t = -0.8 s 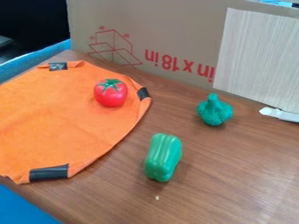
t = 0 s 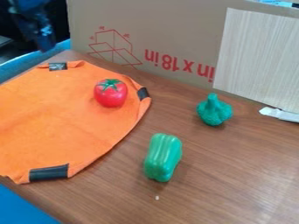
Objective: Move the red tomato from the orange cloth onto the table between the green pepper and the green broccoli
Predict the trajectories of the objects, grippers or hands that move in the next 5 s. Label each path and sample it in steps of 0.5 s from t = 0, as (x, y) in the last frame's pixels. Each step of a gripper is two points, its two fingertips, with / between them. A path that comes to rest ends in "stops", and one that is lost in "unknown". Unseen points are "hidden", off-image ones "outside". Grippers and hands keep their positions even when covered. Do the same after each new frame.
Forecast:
red tomato: (111, 93) (111, 93) (111, 93) (111, 93) (111, 93) (111, 93) (110, 92) (126, 79) (152, 81) (166, 108) (168, 119)
black robot gripper: (47, 50)/(29, 38) (82, 64)/(64, 52) (102, 72)/(85, 60) (104, 76)/(92, 67) (107, 81)/(98, 74) (109, 85)/(104, 81) (109, 85)/(104, 82) (125, 72)/(121, 69) (152, 73)/(148, 70) (165, 101)/(161, 98) (167, 112)/(161, 105)

